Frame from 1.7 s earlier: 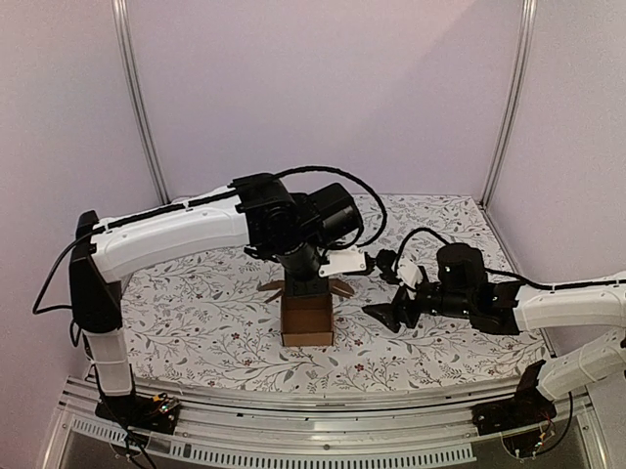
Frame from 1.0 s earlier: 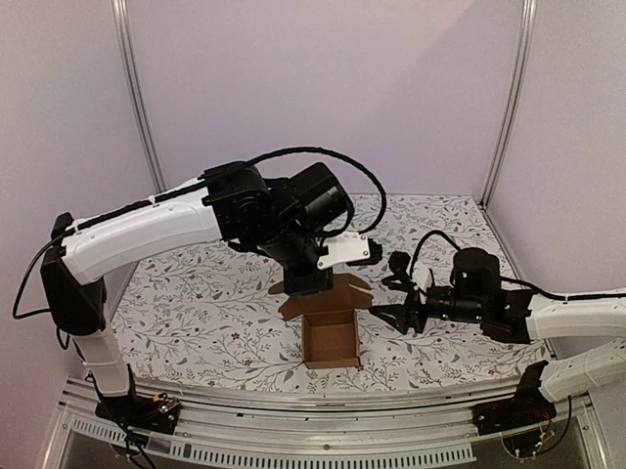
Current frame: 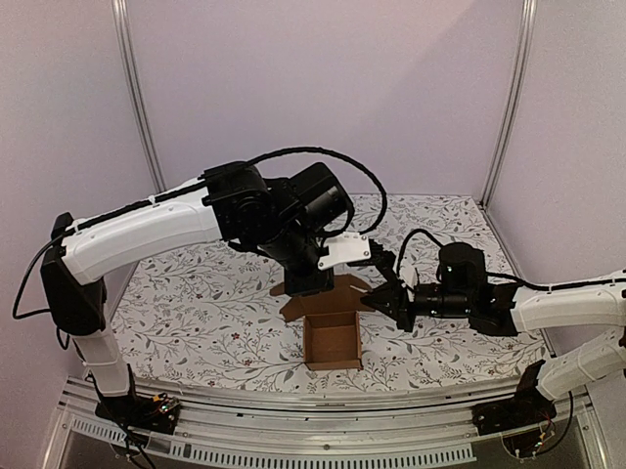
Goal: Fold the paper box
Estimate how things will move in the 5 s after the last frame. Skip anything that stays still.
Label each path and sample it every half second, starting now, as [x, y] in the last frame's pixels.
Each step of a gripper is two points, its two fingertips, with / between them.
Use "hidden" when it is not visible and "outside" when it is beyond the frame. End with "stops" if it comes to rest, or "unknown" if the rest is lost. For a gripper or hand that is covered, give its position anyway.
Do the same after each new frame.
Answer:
brown cardboard box: [330, 322] [332, 321] [335, 320] [338, 319] [338, 319] [338, 319] [338, 317] [337, 307] [335, 297] [336, 294] [340, 299]
robot's left gripper: [328, 283]/[328, 283] [324, 268]/[329, 292] [276, 226]/[295, 255] [261, 268]/[279, 288] [282, 288]/[292, 300] [295, 296]/[299, 302] [302, 303]/[302, 303] [300, 290]/[300, 290] [307, 283]/[307, 283] [313, 282]/[313, 282] [320, 286]/[320, 286]
robot's right gripper: [362, 300]/[363, 297] [362, 299]/[362, 299] [370, 299]/[370, 299] [375, 299]/[375, 299] [377, 301]/[377, 301] [377, 302]/[377, 302] [377, 302]/[377, 302] [370, 297]/[370, 297] [366, 279]/[366, 279] [362, 276]/[362, 276] [362, 284]/[362, 284]

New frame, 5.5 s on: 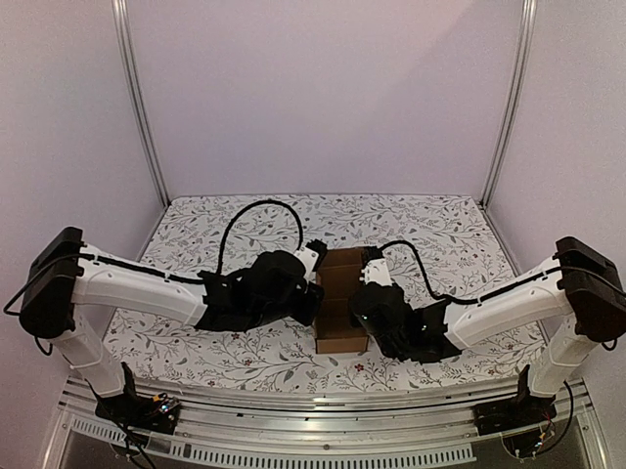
brown cardboard box: [341, 302] [343, 305] [343, 307] [342, 312] [347, 311] [356, 309] [360, 308] [361, 308] [360, 311] stops
robot's left gripper: [322, 292]/[322, 292] [323, 295]/[323, 295] [323, 303]/[323, 303] [324, 305]/[324, 305] [328, 308]/[328, 308] [332, 308]/[332, 308] [338, 311]/[338, 311] [337, 312]/[337, 312] [330, 308]/[339, 314] [321, 310]/[342, 328] [315, 309]/[339, 328]
robot's right gripper: [360, 285]/[360, 285] [360, 288]/[360, 288] [359, 295]/[359, 295] [352, 302]/[362, 300] [354, 301]/[381, 295] [375, 293]/[407, 284] [382, 256]/[411, 247] [357, 253]/[373, 248] [351, 272]/[358, 270] [350, 281]/[355, 279] [354, 292]/[356, 291]

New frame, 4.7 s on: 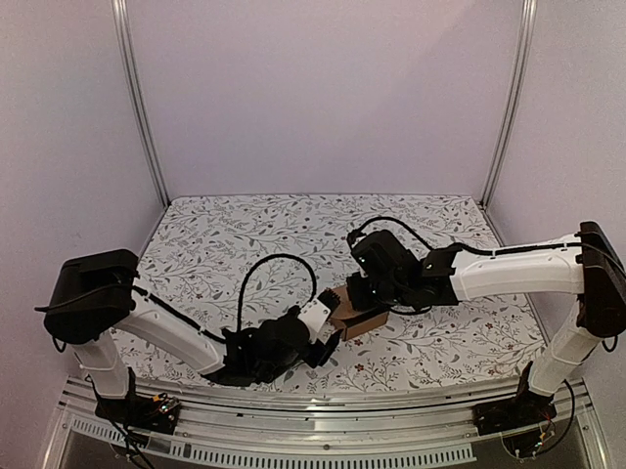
brown cardboard box: [358, 312] [355, 311] [355, 311] [359, 310] [364, 310] [368, 310] [372, 310] [374, 310] [372, 310] [366, 313] [348, 320]
robot's left gripper: [317, 311]/[341, 331] [311, 313]/[329, 327] [326, 312]/[326, 312] [342, 316]/[342, 316] [349, 312]/[349, 312] [343, 312]/[344, 313] [336, 294]/[346, 302] [321, 290]/[345, 303] [309, 315]/[333, 318] [297, 318]/[319, 316] [288, 325]/[308, 319]
robot's right gripper: [352, 286]/[356, 284] [353, 293]/[355, 292] [353, 292]/[354, 292] [353, 293]/[353, 293] [357, 303]/[357, 303] [358, 306]/[358, 306] [361, 287]/[383, 282] [381, 266]/[406, 262] [374, 283]/[390, 281] [368, 290]/[377, 291] [355, 297]/[360, 298]

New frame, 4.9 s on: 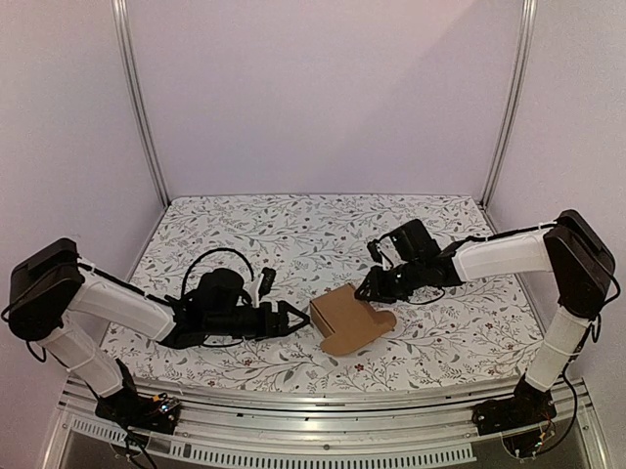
brown cardboard box: [350, 320] [335, 325] [331, 325] [335, 323] [335, 323] [335, 323] [334, 323] [327, 321] [312, 307] [297, 309] [281, 316]
robot's left gripper: [288, 325]/[309, 319] [285, 333]/[307, 323] [293, 341]/[312, 325] [301, 338]/[318, 320] [306, 332]/[321, 315] [311, 334]/[322, 319] [312, 333]/[321, 320] [305, 330]/[311, 316] [293, 313]/[292, 299] [273, 305]/[265, 293] [263, 314]/[254, 304]
robot's right gripper: [356, 297]/[361, 297] [345, 303]/[347, 304] [346, 305]/[347, 306] [353, 307]/[354, 308] [353, 307]/[354, 307] [352, 307]/[354, 308] [352, 307]/[364, 308] [351, 291]/[375, 282] [374, 303]/[387, 260] [359, 348]/[363, 286] [329, 335]/[321, 302]

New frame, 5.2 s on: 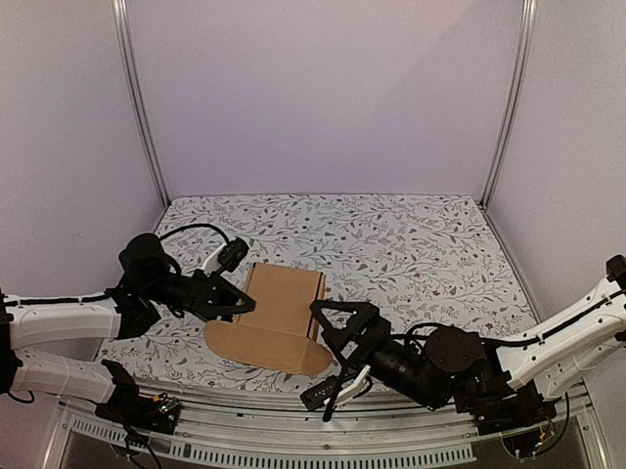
brown cardboard box: [277, 319] [273, 323] [270, 327] [275, 324] [305, 308] [326, 313] [332, 333] [326, 351] [326, 352] [325, 349] [322, 346]
robot's left gripper: [263, 316]/[254, 306] [261, 320]/[251, 311] [260, 323]/[248, 314] [256, 324]/[242, 314] [241, 296]/[243, 294] [235, 277]/[241, 283] [261, 290]/[277, 318] [270, 312]/[282, 332] [277, 317]/[284, 328] [284, 327]/[284, 328] [287, 325]/[287, 325]
robot's right gripper: [322, 332]/[312, 305] [312, 329]/[303, 312] [310, 330]/[302, 317] [309, 333]/[302, 319] [338, 328]/[338, 300] [363, 331]/[369, 298] [361, 364]/[363, 336] [357, 378]/[357, 352] [355, 381]/[354, 356] [355, 377]/[355, 352] [346, 374]/[351, 349]

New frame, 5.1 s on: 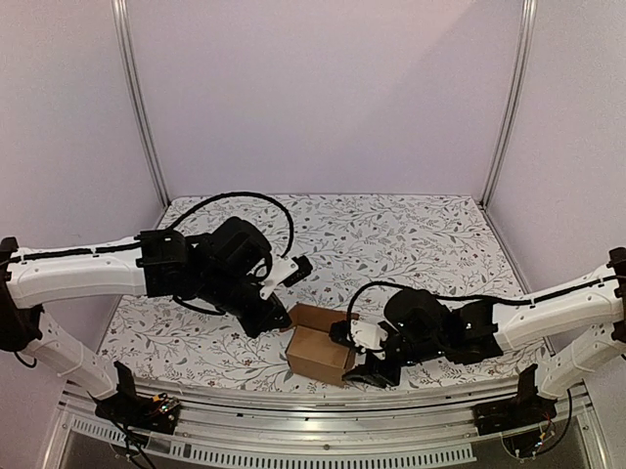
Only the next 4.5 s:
robot's right gripper: [345, 375]/[350, 351] [341, 374]/[349, 351] [338, 371]/[347, 350] [339, 367]/[348, 350] [337, 369]/[353, 342] [344, 366]/[361, 334] [341, 368]/[361, 333] [323, 383]/[345, 349] [319, 380]/[342, 350] [321, 374]/[339, 353]

